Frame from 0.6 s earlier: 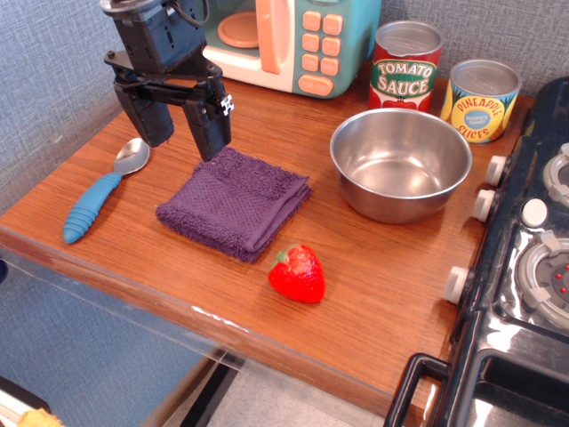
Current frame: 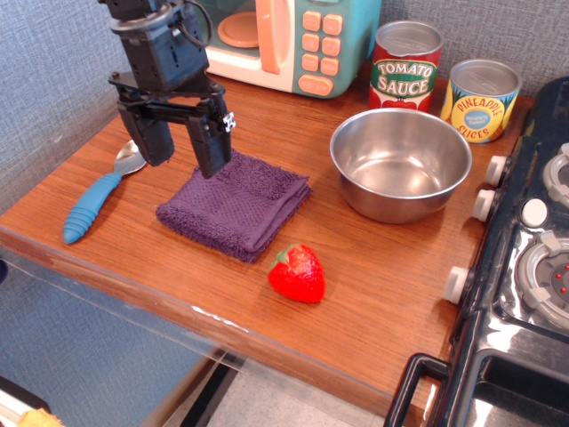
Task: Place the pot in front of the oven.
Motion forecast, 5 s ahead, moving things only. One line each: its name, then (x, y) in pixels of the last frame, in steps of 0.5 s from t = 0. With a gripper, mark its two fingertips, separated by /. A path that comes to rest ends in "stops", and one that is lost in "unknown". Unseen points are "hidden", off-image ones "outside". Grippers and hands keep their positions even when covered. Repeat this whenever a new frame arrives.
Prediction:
stainless steel pot: (400, 165) (400, 165) (400, 165) (400, 165) (405, 167) (415, 173) (388, 153) (316, 87) (220, 72) (217, 90) (210, 95)
black robot gripper: (161, 160)/(214, 172) (215, 145)/(268, 159) (270, 130)/(322, 147) (305, 144)/(358, 162) (326, 166)/(367, 180) (340, 174)/(356, 177) (316, 153)/(330, 155) (245, 95)/(260, 94) (156, 84)/(172, 84) (156, 100)/(172, 99) (151, 105)/(166, 103)

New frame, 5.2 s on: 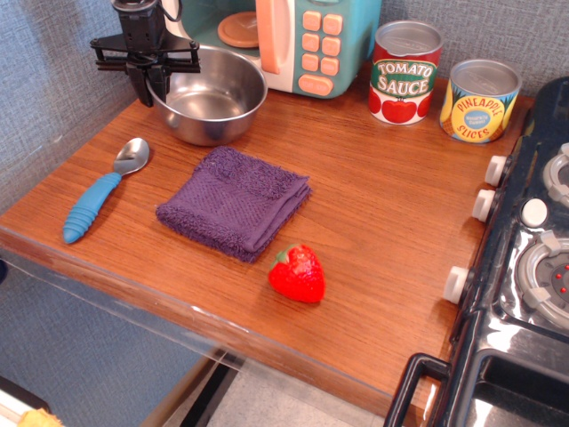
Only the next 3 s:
black robot gripper: (148, 105)/(163, 102) (139, 105)/(165, 103) (131, 104)/(168, 105) (127, 102)/(176, 104) (139, 78)/(191, 85) (154, 58)/(207, 71) (166, 65)/(220, 84)

